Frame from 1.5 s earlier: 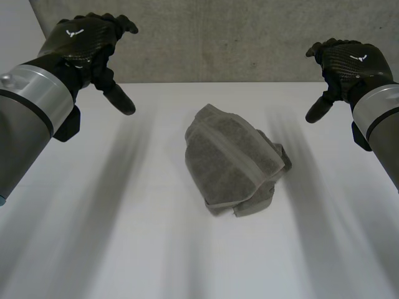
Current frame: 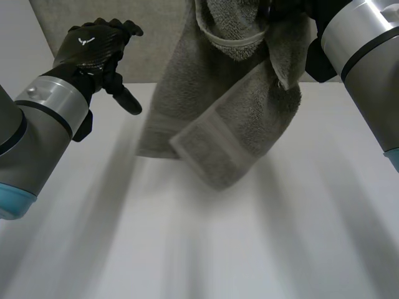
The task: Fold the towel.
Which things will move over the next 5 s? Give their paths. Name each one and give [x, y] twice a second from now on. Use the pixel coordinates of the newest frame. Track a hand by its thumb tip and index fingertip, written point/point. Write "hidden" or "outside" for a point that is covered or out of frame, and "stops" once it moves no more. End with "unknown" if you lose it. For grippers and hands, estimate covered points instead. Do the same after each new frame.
gray towel: [227, 78] [221, 150] [217, 207] [215, 173] [200, 52] [204, 94] [207, 136] [209, 161] [210, 159] [211, 161] [211, 168]
left robot hand: [137, 110]/[140, 33] [146, 168]/[156, 99] [155, 217]/[169, 162] [153, 185]/[160, 163] [122, 27]/[124, 12] [127, 90]/[131, 71] [131, 152]/[138, 130] [140, 194]/[150, 169] [145, 196]/[155, 172] [134, 189]/[143, 165] [126, 182]/[134, 159]
right robot hand: [265, 14]/[262, 0] [273, 121]/[257, 85] [275, 205]/[252, 158] [266, 160]/[256, 143] [292, 22]/[287, 12] [289, 85]/[282, 71] [287, 147]/[278, 131] [285, 184]/[275, 166] [293, 182]/[284, 163] [304, 177]/[297, 158] [303, 173]/[295, 155]

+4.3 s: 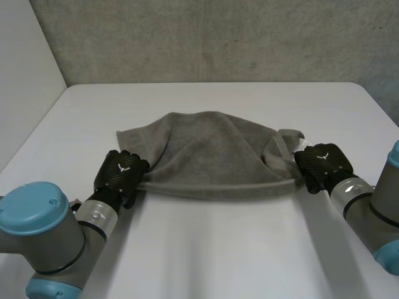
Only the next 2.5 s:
gray towel: [211, 158] [211, 165] [211, 173] [209, 144] [208, 106] [206, 67]
left robot hand: [137, 191]/[147, 167] [129, 184]/[138, 161] [121, 178]/[129, 155] [117, 142]/[125, 118] [115, 99]/[122, 74] [113, 56]/[119, 30]
right robot hand: [304, 178]/[297, 159] [304, 174]/[295, 157] [303, 170]/[293, 154] [311, 137]/[303, 117] [322, 96]/[315, 72] [332, 55]/[328, 26]

